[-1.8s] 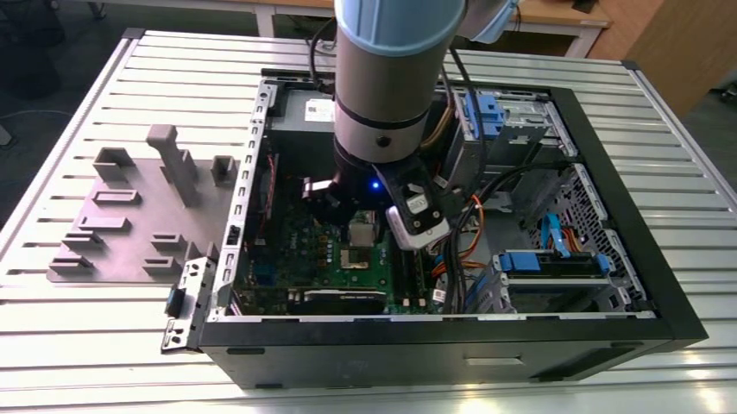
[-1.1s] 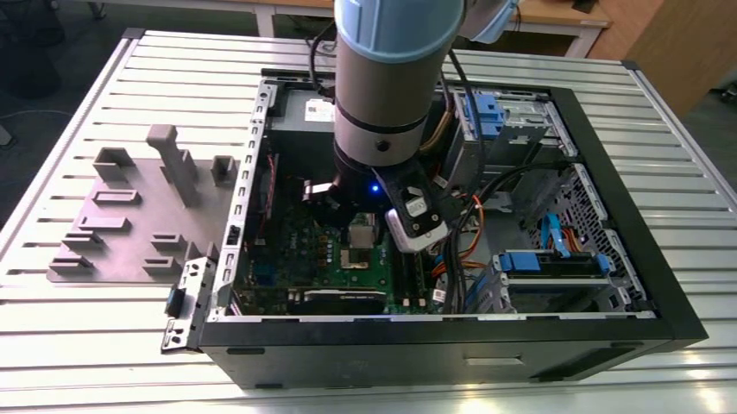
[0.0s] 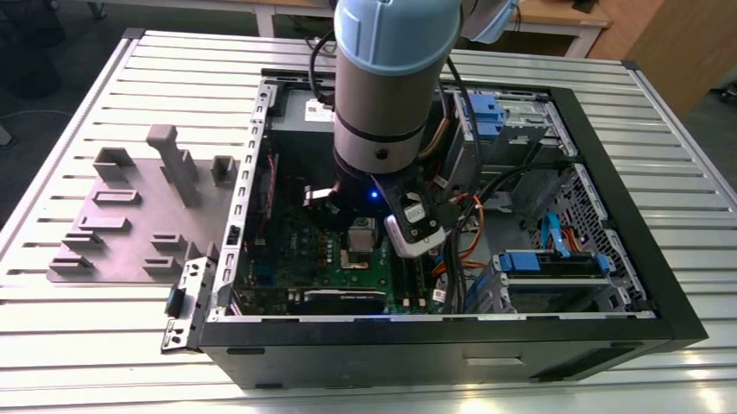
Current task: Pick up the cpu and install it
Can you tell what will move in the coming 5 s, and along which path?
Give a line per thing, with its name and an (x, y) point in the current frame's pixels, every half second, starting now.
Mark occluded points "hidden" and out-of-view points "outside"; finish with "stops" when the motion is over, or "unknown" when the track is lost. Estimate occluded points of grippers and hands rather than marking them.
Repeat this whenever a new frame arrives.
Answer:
square silver CPU: (360, 239) (360, 239) (360, 241) (359, 246) (358, 250) stops

